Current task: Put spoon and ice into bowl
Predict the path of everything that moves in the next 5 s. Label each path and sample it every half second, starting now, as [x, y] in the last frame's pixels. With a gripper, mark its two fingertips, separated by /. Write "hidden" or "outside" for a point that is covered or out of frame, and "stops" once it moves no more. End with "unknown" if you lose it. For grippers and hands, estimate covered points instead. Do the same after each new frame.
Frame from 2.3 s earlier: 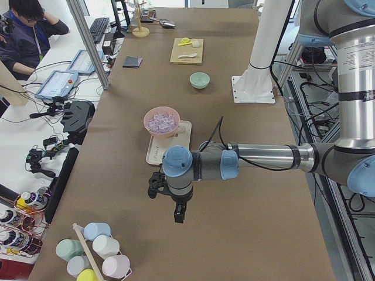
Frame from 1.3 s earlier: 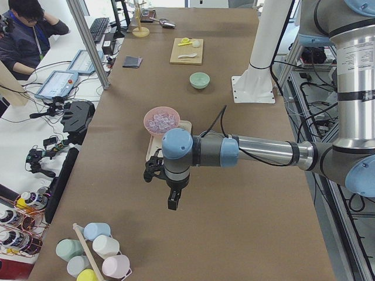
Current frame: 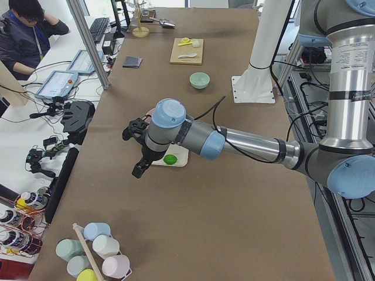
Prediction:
robot's left gripper: [138, 176]/[153, 160] [143, 151]/[156, 135] [151, 128]/[161, 115] [155, 120]/[164, 108] [162, 120]/[170, 111] [165, 126]/[172, 118] [167, 131]/[173, 123] [166, 132]/[173, 125] [167, 133]/[173, 126] [169, 133]/[173, 127] [170, 131]/[173, 128]
robot's right gripper: outside [186, 5]/[183, 1] [184, 19]/[183, 15] [185, 30]/[185, 26] [185, 34]/[185, 29] stops

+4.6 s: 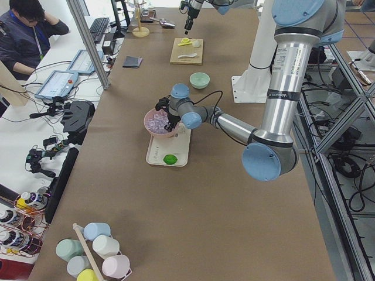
clear ice cube: [167, 129] [167, 126] [166, 120] [165, 105] [172, 94] [186, 87] [201, 80] [201, 82] [200, 84] hidden hidden
robot's left gripper: [169, 133]/[173, 128] [170, 131]/[173, 128] [169, 123]/[172, 120] [166, 102]/[168, 98] [177, 83]/[178, 79] [193, 79]/[194, 75] [200, 79]/[201, 75] [201, 84]/[202, 76] [197, 82]/[199, 70] [171, 104]/[177, 94] [147, 146]/[160, 135]
robot's right gripper: [185, 34]/[185, 29] [185, 34]/[185, 29] [185, 35]/[185, 29] [185, 35]/[185, 30] [184, 37]/[184, 31] [182, 40]/[182, 34] [181, 39]/[181, 34] [181, 39]/[181, 34] [181, 40]/[181, 34] [181, 44]/[181, 37] [183, 51]/[182, 44]

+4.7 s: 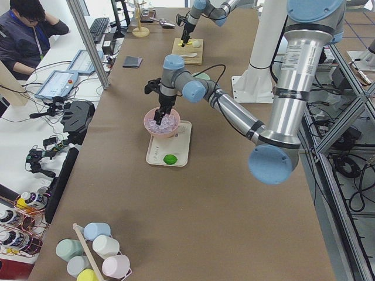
white spoon: [188, 56] [188, 56] [188, 56] [188, 56] [188, 56] [187, 58] [186, 60] [192, 67] [195, 71] [197, 75] [198, 77]
robot's left gripper: [158, 125]/[168, 115] [142, 160]/[156, 149] [141, 167]/[156, 155] [141, 167]/[156, 154] [141, 167]/[156, 154] [141, 167]/[156, 154] [141, 167]/[156, 155] [141, 168]/[156, 155] stops
robot's right gripper: [182, 47]/[182, 41] [184, 53]/[183, 47] [185, 57]/[184, 52] [186, 59]/[185, 54] [186, 59]/[185, 55] [185, 58]/[185, 57] [184, 61]/[184, 60] [188, 68]/[189, 67] [195, 73]/[196, 71] [197, 74]/[198, 73] [194, 72]/[198, 65]

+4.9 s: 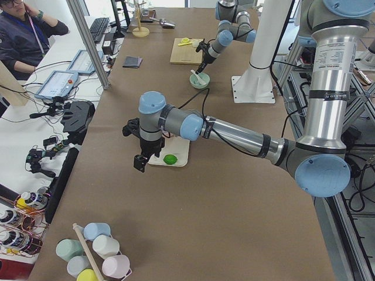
robot's left gripper: [142, 170]/[156, 157] [144, 174]/[157, 160] [159, 197]/[170, 179] [172, 208]/[178, 187] stops
robot's right gripper: [195, 73]/[198, 68] [186, 61]/[189, 54] [174, 44]/[175, 35] [171, 23]/[169, 15] [175, 12]/[174, 6] [183, 12]/[182, 7] [186, 9]/[186, 5] [189, 4]/outside [194, 2]/outside stops

